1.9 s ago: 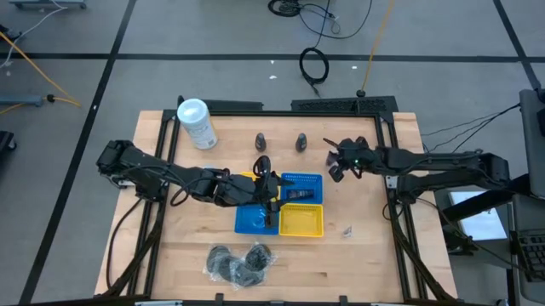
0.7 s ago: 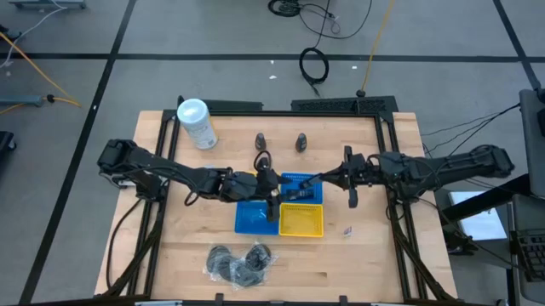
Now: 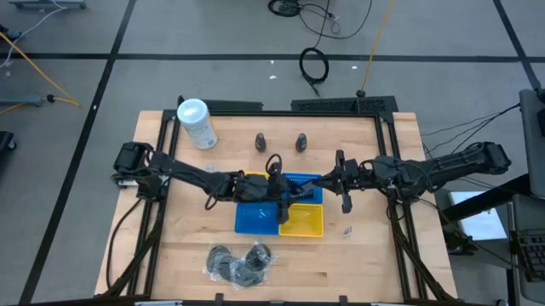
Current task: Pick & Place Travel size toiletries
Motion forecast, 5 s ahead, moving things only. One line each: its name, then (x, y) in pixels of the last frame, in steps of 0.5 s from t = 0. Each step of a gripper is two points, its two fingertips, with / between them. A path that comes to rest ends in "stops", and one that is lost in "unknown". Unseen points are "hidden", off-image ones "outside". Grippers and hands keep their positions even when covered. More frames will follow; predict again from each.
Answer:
black toiletry tube: (303, 188) (302, 189) (302, 188) (302, 184) (303, 176) (304, 173) (303, 176) (299, 181) stops
robot's left gripper: (303, 186)/(305, 197) (303, 190)/(305, 198) (303, 191)/(304, 197) (301, 191)/(302, 198) (295, 180)/(297, 186) (297, 179)/(299, 185) (299, 183)/(301, 188) (299, 181)/(302, 189) (299, 178)/(302, 185) (301, 175)/(305, 182) (289, 169)/(294, 177)
robot's right gripper: (313, 182)/(313, 182) (313, 182)/(313, 182) (313, 183)/(313, 182) (313, 183)/(313, 180) (315, 189)/(314, 182) stops

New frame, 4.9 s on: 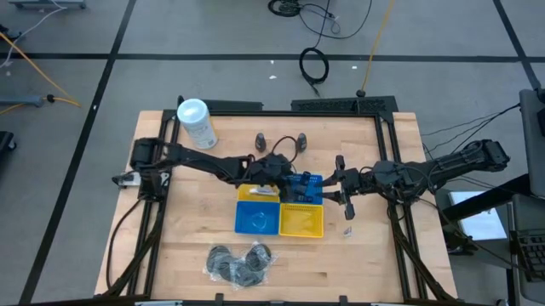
white toothpaste tube: hidden hidden hidden hidden (209, 171) hidden hidden hidden hidden hidden (261, 186)
robot's left gripper: (294, 173)/(297, 180) (262, 167)/(267, 175) (228, 158)/(234, 165) (214, 155)/(219, 163) (212, 160)/(216, 168) (207, 164)/(211, 172) (205, 168)/(208, 175) (207, 172)/(208, 172) (210, 175)/(210, 175) (227, 176)/(227, 176) (256, 185)/(256, 185)

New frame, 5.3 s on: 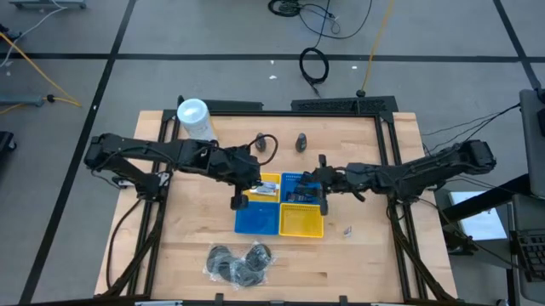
robot's left gripper: (263, 184)/(263, 184) (263, 184)/(263, 184) (266, 183)/(266, 183) (269, 183)/(269, 183) (268, 182)/(268, 182) (269, 179)/(269, 185) (272, 168)/(273, 179) stops
robot's right gripper: (295, 187)/(295, 181) (282, 187)/(283, 180) (278, 189)/(278, 179) (277, 188)/(278, 179) (278, 185)/(278, 183) (278, 186)/(278, 183) (282, 183)/(282, 180) (284, 172)/(285, 169) (271, 182)/(271, 180) (268, 185)/(268, 183) (268, 187)/(269, 181)

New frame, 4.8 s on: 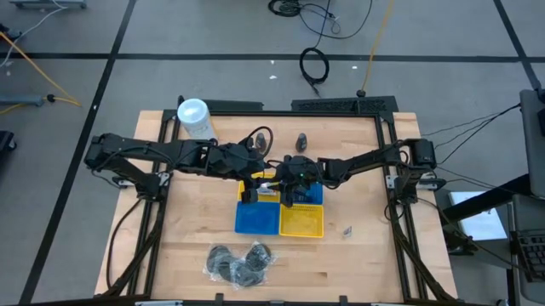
plastic-wrapped dark round pad: (231, 269) (231, 269) (231, 269) (231, 269) (231, 269) (231, 269) (231, 269) (231, 269) (234, 266) (242, 250) (253, 241)
plastic-wrapped dark round pad: (258, 258) (258, 258) (258, 258) (258, 258) (258, 258) (258, 258) (258, 258) (258, 258) (263, 256) (269, 254) (270, 253)
robot's left gripper: (272, 167)/(273, 179) (270, 169)/(271, 180) (247, 210)/(248, 221) (233, 242)/(234, 253) (217, 251)/(221, 258) (210, 258)/(217, 263) (212, 265)/(219, 270) (217, 266)/(220, 269) (224, 267)/(224, 267) (232, 255)/(232, 255) (250, 244)/(250, 244)
robot's right gripper: (268, 187)/(269, 182) (268, 187)/(268, 182) (268, 194)/(269, 189) (274, 208)/(273, 203) (295, 222)/(293, 216) (299, 226)/(298, 220) stops

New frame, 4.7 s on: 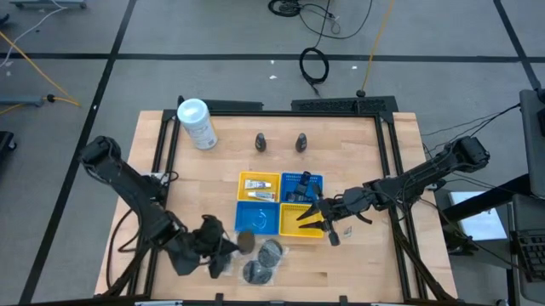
plastic-wrapped dark round pad: (245, 242) (259, 240) (272, 239) (280, 235) (285, 231) (287, 227) (289, 225) (293, 223) (299, 222) (306, 220) (304, 223)
robot's left gripper: (239, 249)/(239, 249) (254, 245)/(254, 245) (264, 243)/(264, 243) (272, 242)/(272, 242) (275, 236)/(275, 236) (276, 232)/(276, 232) (278, 221)/(278, 229) (278, 219)/(277, 231) (278, 214)/(278, 224) stops
robot's right gripper: (299, 226)/(297, 220) (298, 227)/(296, 219) (295, 225)/(292, 211) (291, 229)/(286, 214) (290, 234)/(283, 221) (287, 229)/(287, 228) (289, 227)/(288, 226) (300, 220)/(299, 219) (309, 220)/(309, 219) stops

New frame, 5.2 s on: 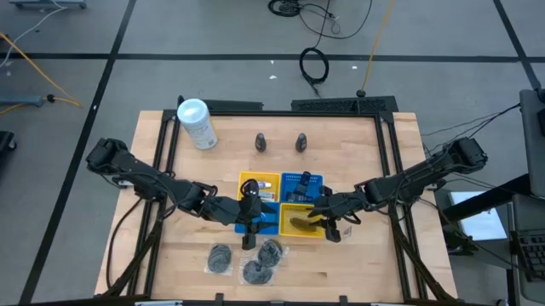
robot's right gripper: (309, 224)/(308, 217) (310, 217)/(310, 210) (331, 222)/(331, 216) (347, 239)/(347, 234) (347, 271)/(345, 267) (345, 254)/(344, 249) (354, 236)/(357, 230) (349, 235)/(354, 227) (350, 233)/(356, 225) (348, 234)/(354, 227) (352, 230)/(352, 229)

